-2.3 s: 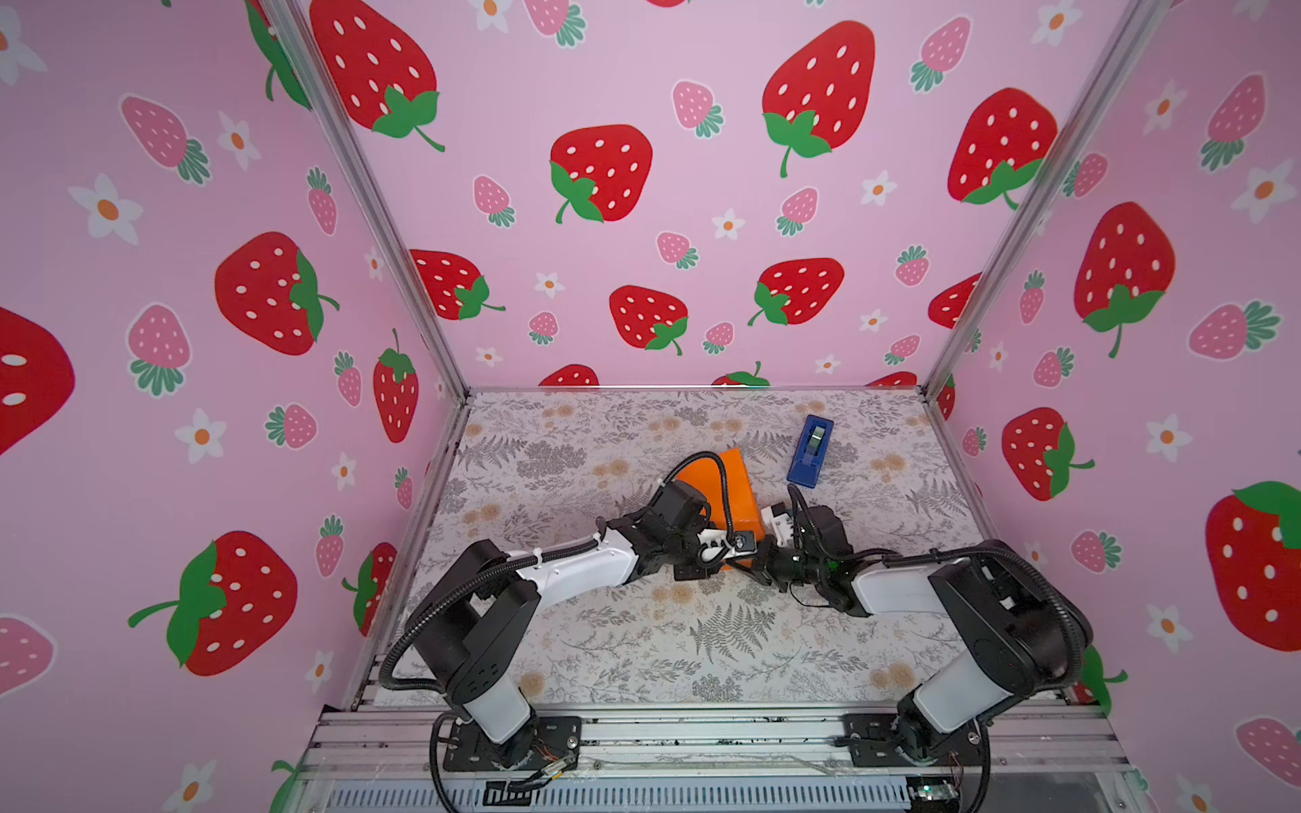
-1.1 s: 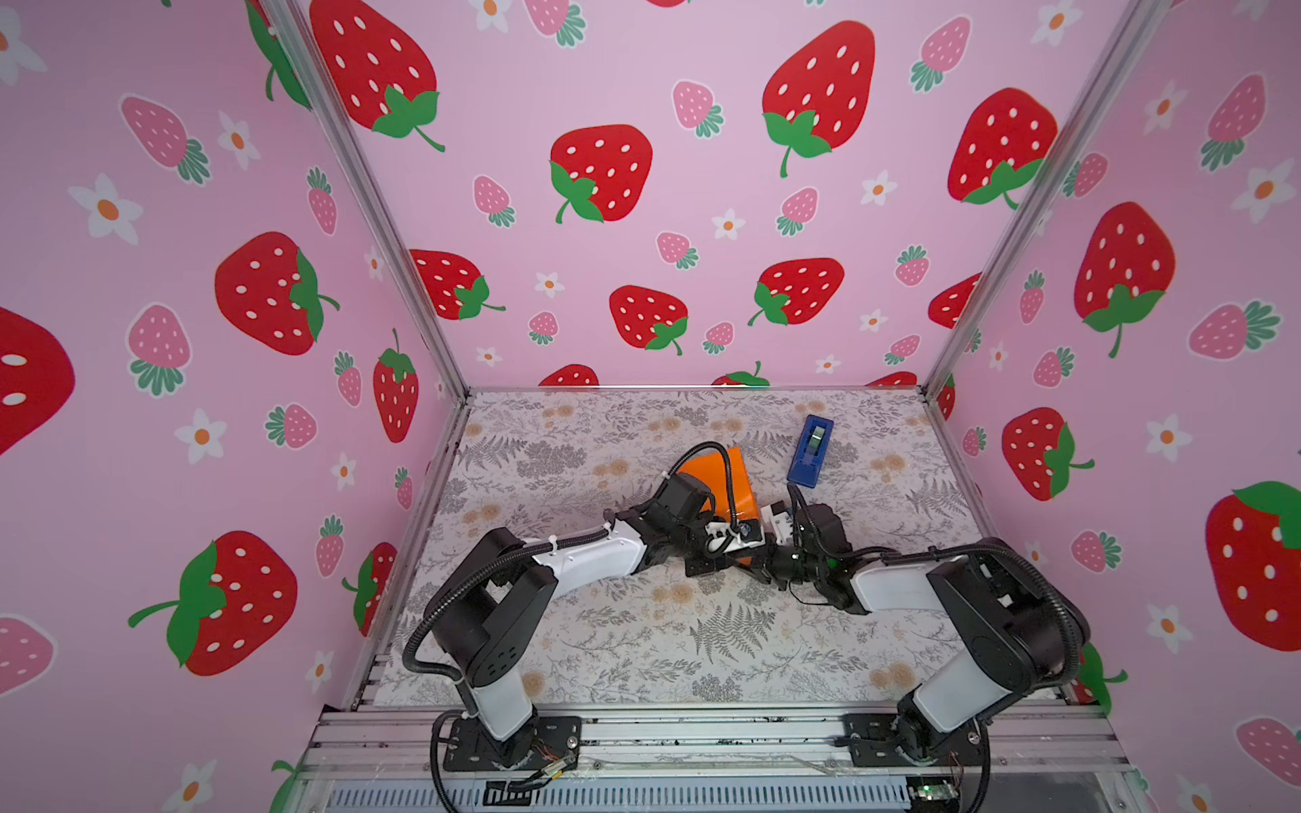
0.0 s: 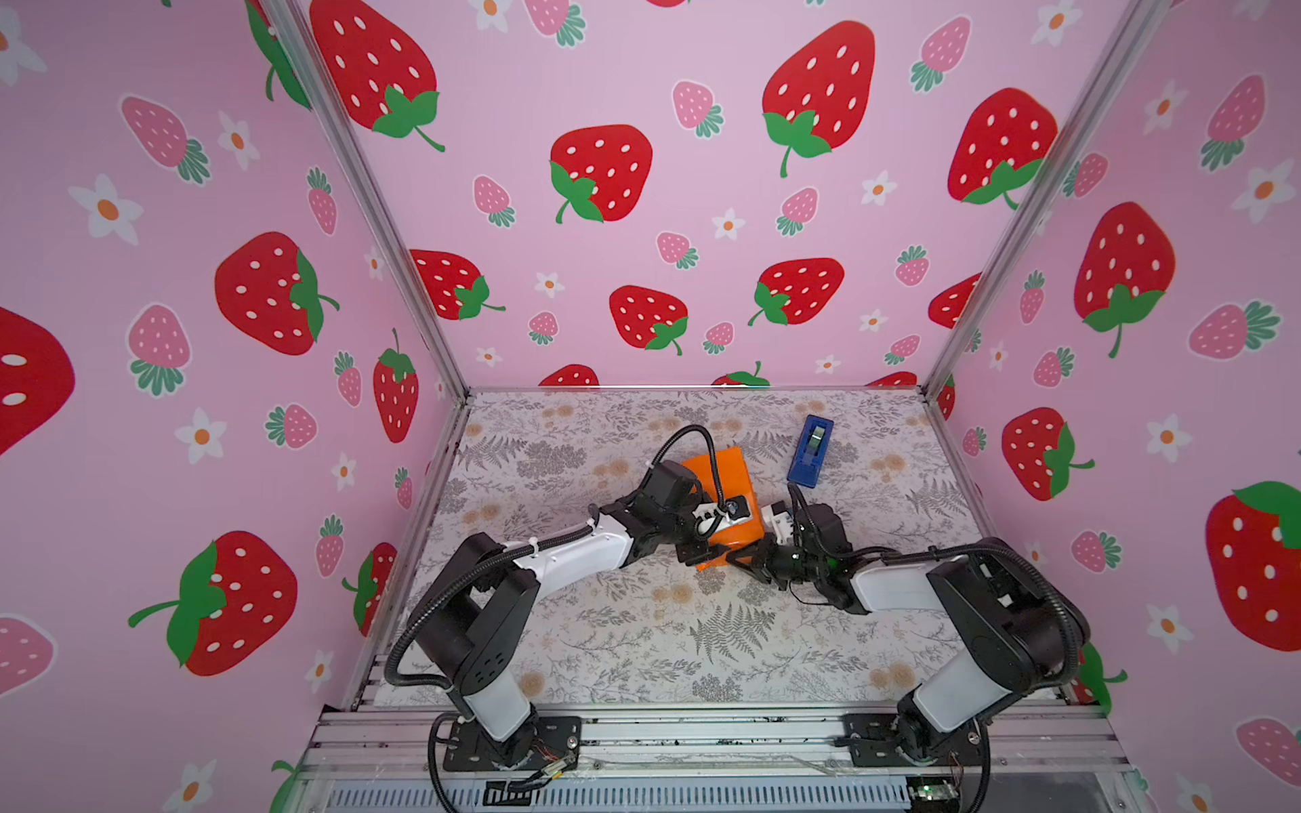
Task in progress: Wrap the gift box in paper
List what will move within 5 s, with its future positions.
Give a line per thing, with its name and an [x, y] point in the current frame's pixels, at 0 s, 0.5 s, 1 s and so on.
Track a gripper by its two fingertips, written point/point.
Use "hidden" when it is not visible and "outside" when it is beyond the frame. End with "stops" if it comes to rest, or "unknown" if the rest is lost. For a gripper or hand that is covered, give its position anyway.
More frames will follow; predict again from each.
left gripper: [724, 553]/[722, 545] [728, 561]/[726, 553] [730, 555]/[726, 549] [730, 555]/[726, 549] [730, 555]/[726, 549] [730, 536]/[722, 527] [722, 518]/[714, 506] [687, 511]/[687, 495] [673, 521]/[673, 509] [671, 525]/[671, 514] [670, 528]/[670, 519]
right gripper: [728, 555]/[732, 563] [728, 555]/[732, 563] [728, 555]/[732, 563] [740, 569]/[746, 575] [730, 547]/[736, 555] [746, 537]/[751, 544] [757, 520]/[761, 526] [749, 498]/[753, 504] [727, 539]/[732, 545] stops

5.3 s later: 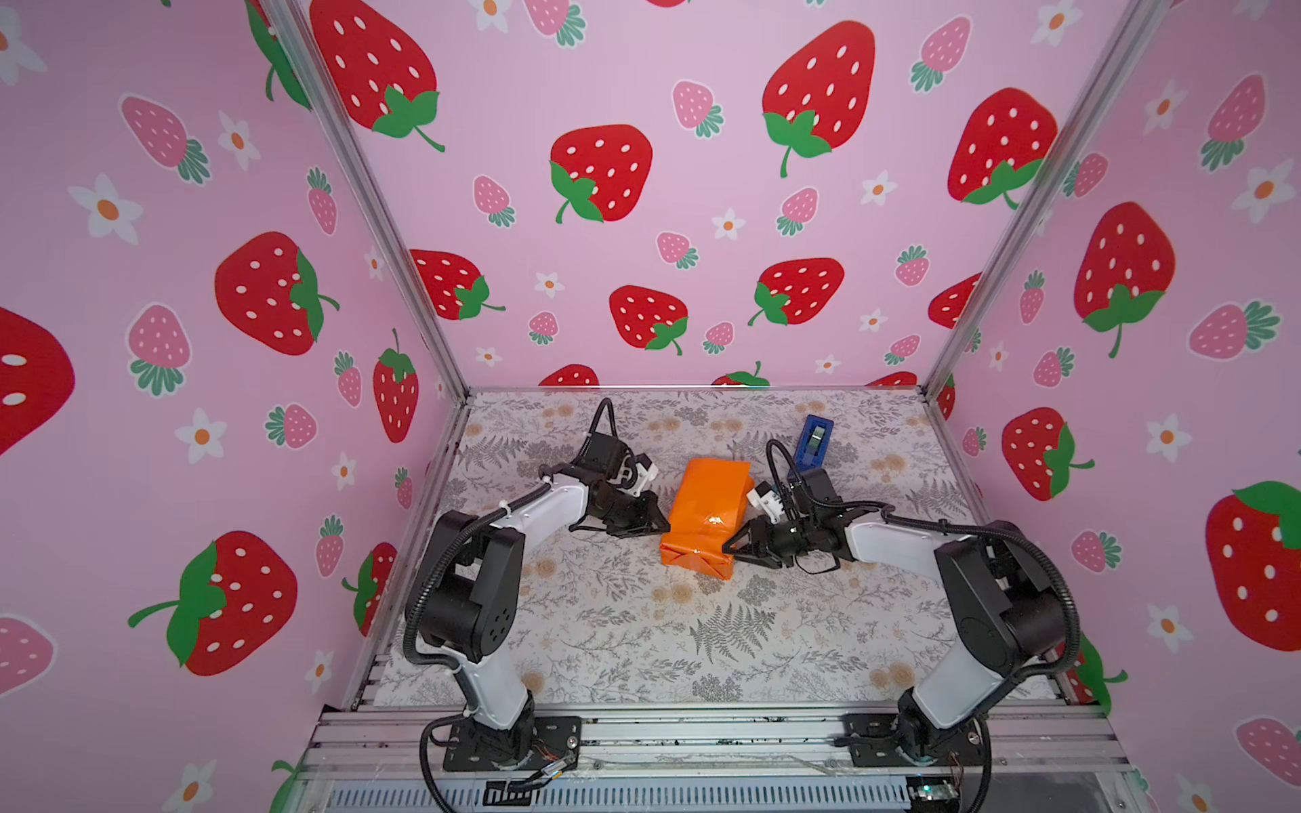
right gripper: [722, 547]/[728, 553] [751, 487]/[755, 493] [737, 454]/[743, 460] [719, 465]/[725, 471] [721, 469]/[727, 475] [727, 455]/[731, 462] [705, 486]/[712, 494] [715, 463]/[723, 471] [701, 476]/[712, 484] [695, 492]/[707, 498] [700, 498]/[712, 505]

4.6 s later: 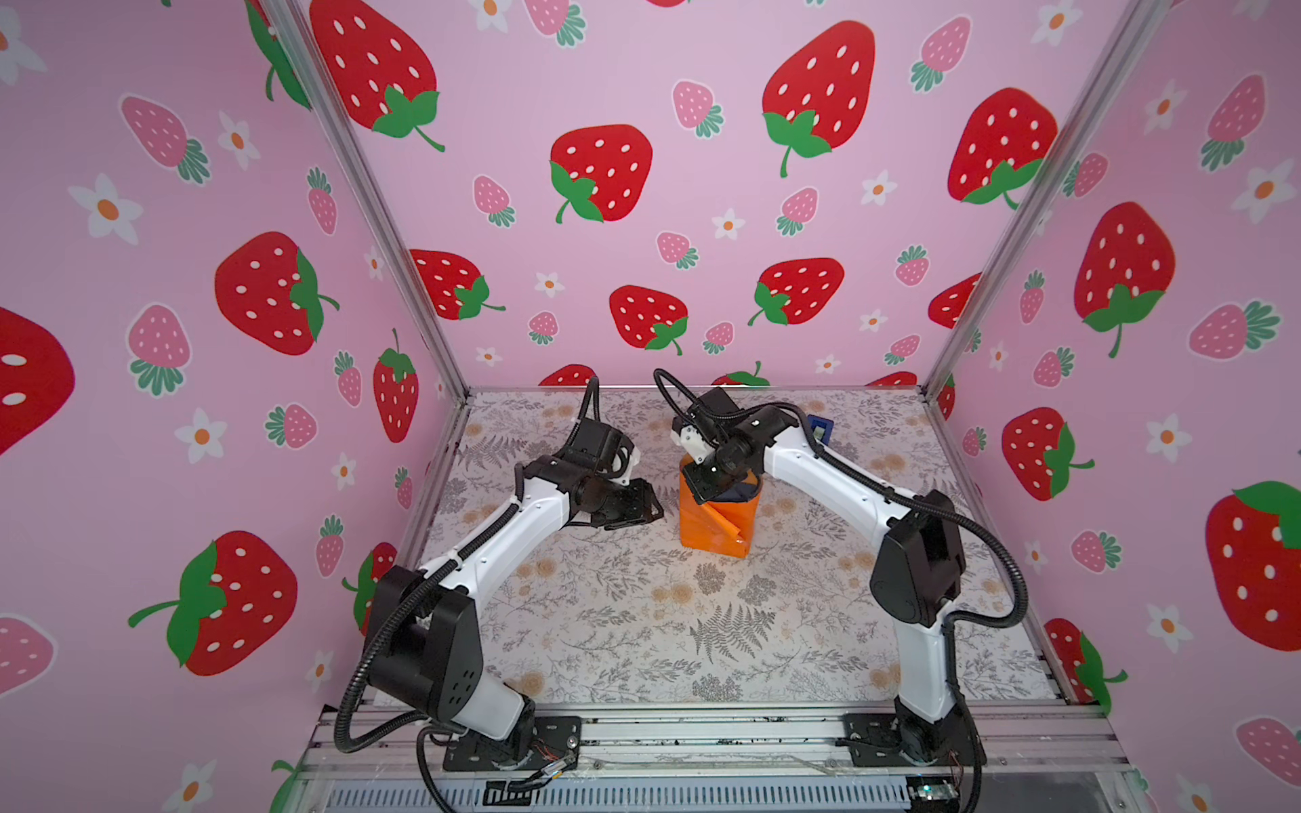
gift box in orange wrapping paper: [718, 506] [722, 506] [724, 505] [724, 504] [724, 504] [708, 509] [691, 516] stops
left gripper: [663, 518]/[663, 510] [663, 518]/[663, 510] [664, 509]/[664, 501] [667, 499]/[667, 490] [677, 503]/[677, 493] [666, 516]/[666, 507] [648, 533]/[648, 524] [613, 520]/[614, 494] [635, 551]/[648, 520] [651, 573]/[674, 539] [654, 571]/[676, 538]
right gripper: [693, 496]/[705, 502] [702, 499]/[715, 507] [728, 485]/[739, 493] [754, 475]/[764, 482] [756, 510]/[763, 517] [743, 526]/[749, 532] [732, 521]/[738, 531] [739, 508]/[768, 537] [725, 541]/[758, 571] [714, 556]/[748, 587] [709, 534]/[743, 566]

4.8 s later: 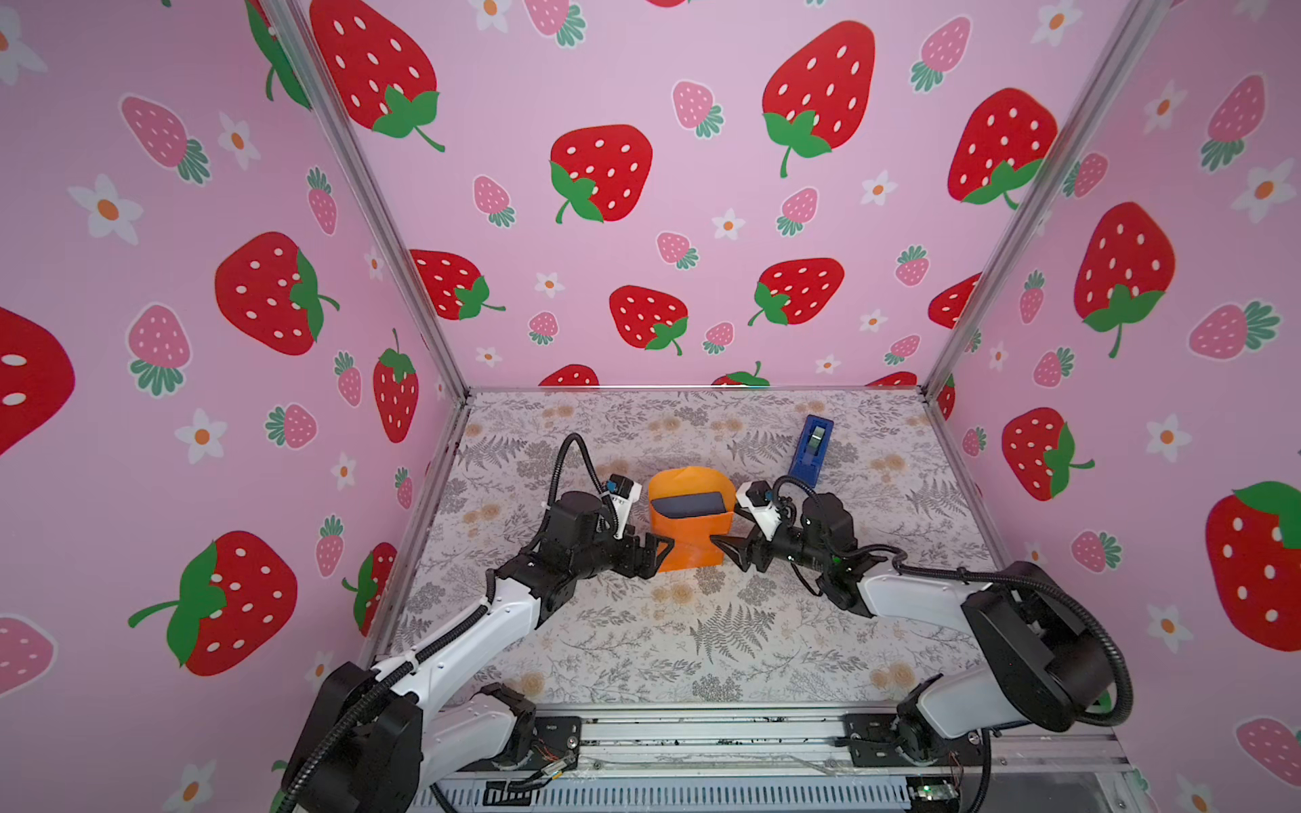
left gripper: [653, 573]/[675, 541] [655, 569]/[677, 535] [657, 563]/[679, 528] [659, 556]/[680, 523] [661, 551]/[680, 518] [660, 546]/[678, 514] [659, 543]/[677, 510] [662, 538]/[679, 507] [655, 528]/[668, 500] [658, 522]/[666, 497] [662, 520]/[669, 493]
right gripper: [709, 537]/[744, 569] [708, 531]/[742, 562] [707, 524]/[740, 557] [704, 520]/[736, 551] [702, 516]/[733, 548] [701, 513]/[730, 545] [699, 508]/[726, 541] [698, 500]/[719, 534] [702, 495]/[719, 531] stops

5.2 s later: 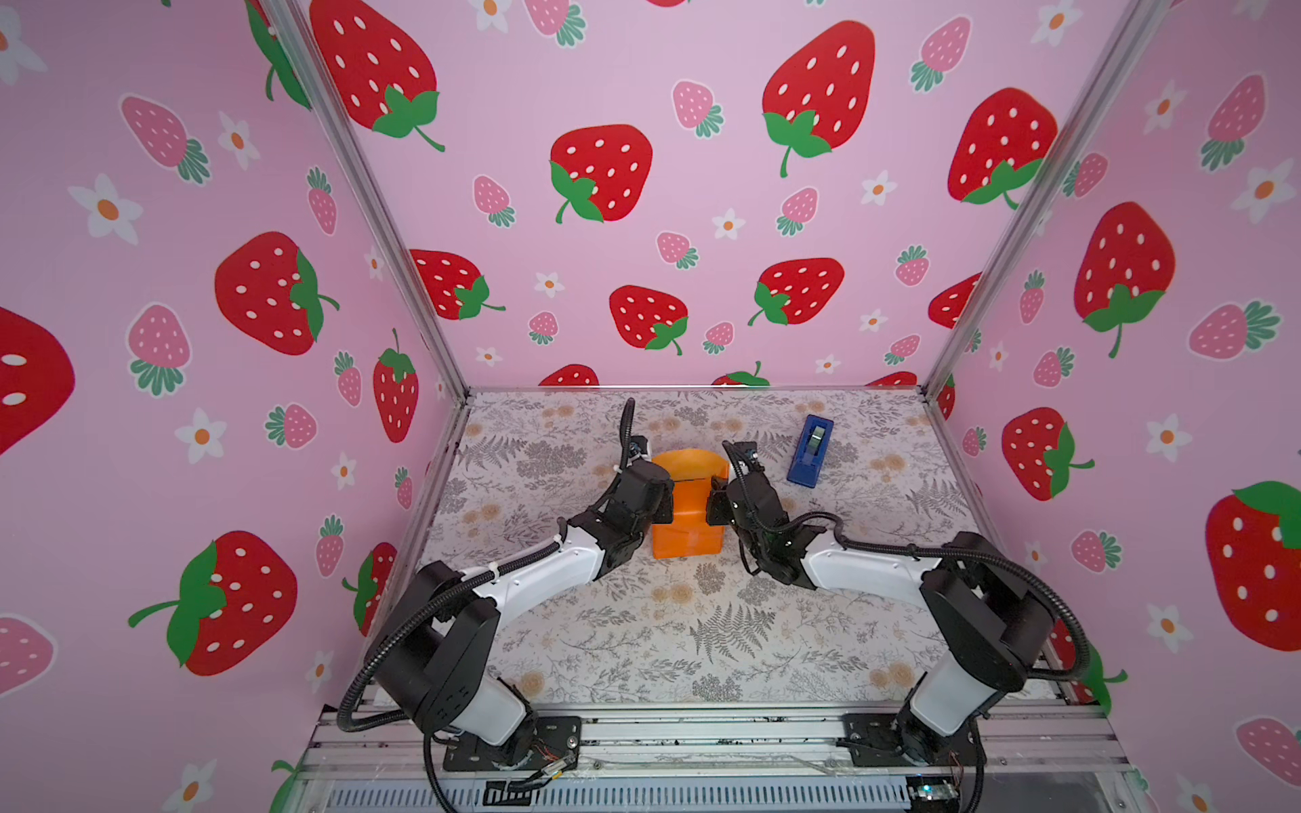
left gripper: [663, 520]/[671, 492] [663, 522]/[675, 496] [663, 539]/[671, 508] [667, 530]/[677, 502] [668, 530]/[679, 502] [671, 524]/[680, 495] [671, 515]/[679, 486] [670, 507]/[678, 480] [669, 494]/[677, 470] [662, 497]/[670, 471] [657, 519]/[666, 493]

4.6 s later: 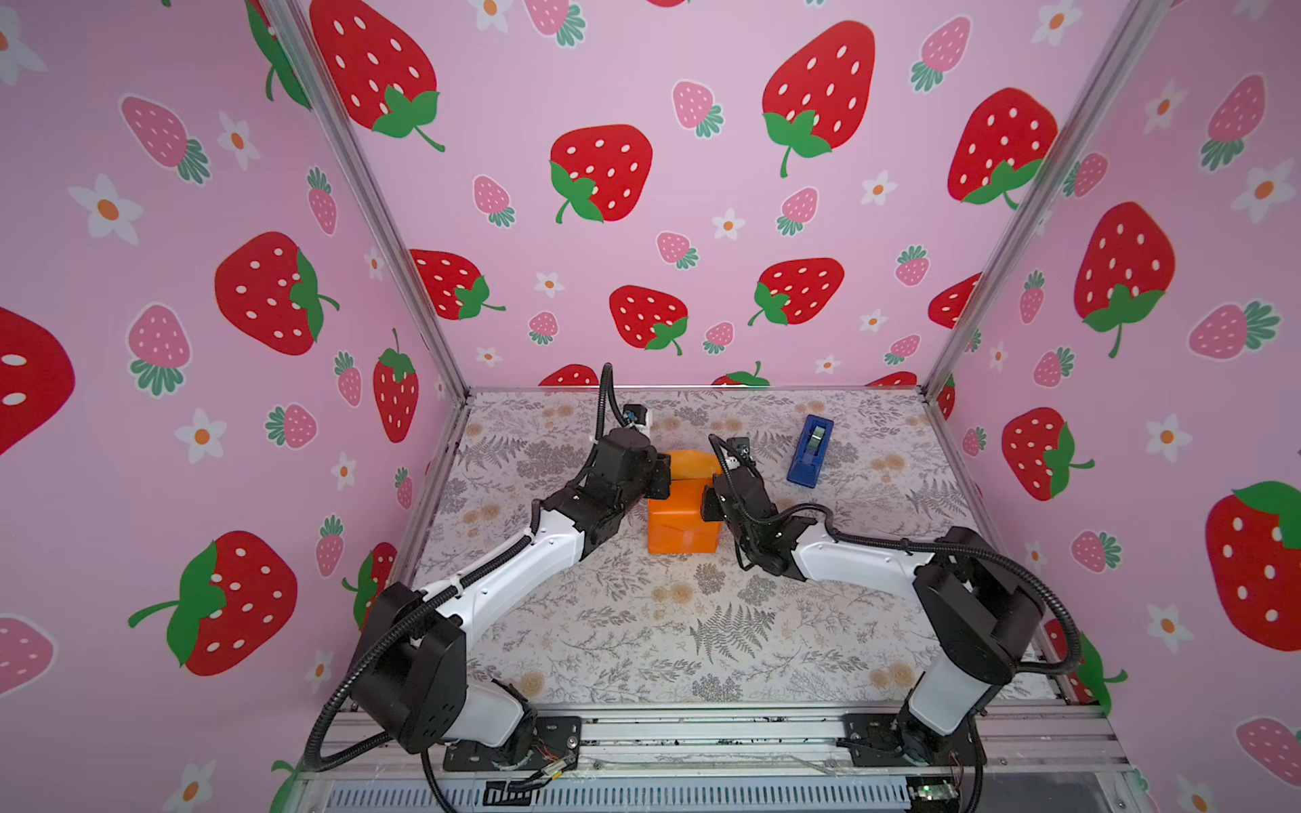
left gripper: [661, 498]/[669, 472] [657, 524]/[665, 498] [657, 524]/[665, 498] [657, 524]/[665, 498] [657, 524]/[665, 498] [660, 524]/[667, 496] [663, 522]/[671, 494] [656, 517]/[663, 489] stops
right gripper: [703, 490]/[707, 520] [705, 488]/[707, 518] [709, 490]/[712, 520] [712, 478]/[713, 508] [714, 466]/[716, 498] [707, 461]/[711, 497] [691, 476]/[696, 515] stops

